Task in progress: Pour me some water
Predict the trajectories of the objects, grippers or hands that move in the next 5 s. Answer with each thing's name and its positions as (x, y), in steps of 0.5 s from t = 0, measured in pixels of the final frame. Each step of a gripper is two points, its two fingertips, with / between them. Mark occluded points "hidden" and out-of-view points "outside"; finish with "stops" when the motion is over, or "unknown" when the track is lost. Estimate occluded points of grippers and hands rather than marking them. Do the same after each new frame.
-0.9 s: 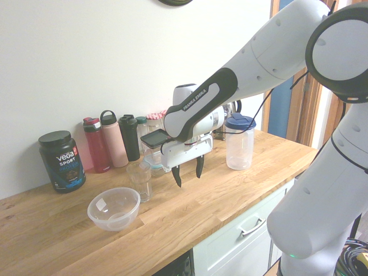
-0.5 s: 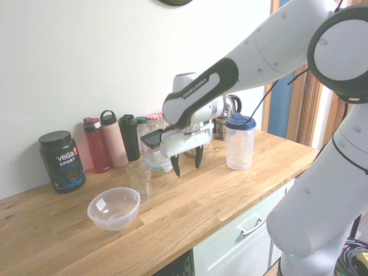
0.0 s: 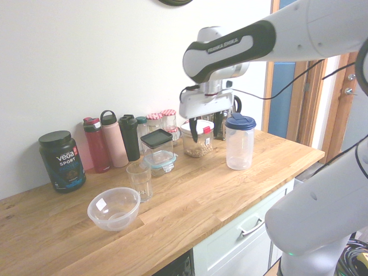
clear pitcher with blue lid: (240, 142) (240, 142) (240, 142) (240, 142) (238, 142) (237, 141) (237, 138) (229, 121) (196, 118) (179, 126) (175, 136)
robot gripper: (196, 142)/(216, 137) (233, 136)/(252, 132) (237, 141)/(255, 136) (238, 144)/(255, 139) (240, 143)/(252, 140) (242, 143)/(250, 140) (246, 139)/(250, 136) (243, 119)/(246, 117) (211, 112)/(213, 109) (192, 116)/(193, 113) (185, 124)/(186, 122)

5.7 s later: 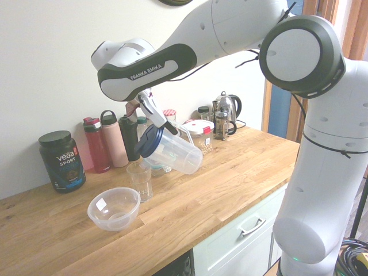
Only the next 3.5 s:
clear pitcher with blue lid: (170, 149) (173, 153) (171, 143) (188, 123) (218, 133) (226, 135) (229, 134) (232, 137)
robot gripper: (175, 135)/(177, 132) (178, 138)/(179, 136) (179, 128)/(180, 126) (204, 110)/(205, 107) (232, 125)/(234, 122) (237, 133)/(240, 130) (237, 136)/(241, 134) (240, 139)/(244, 136)

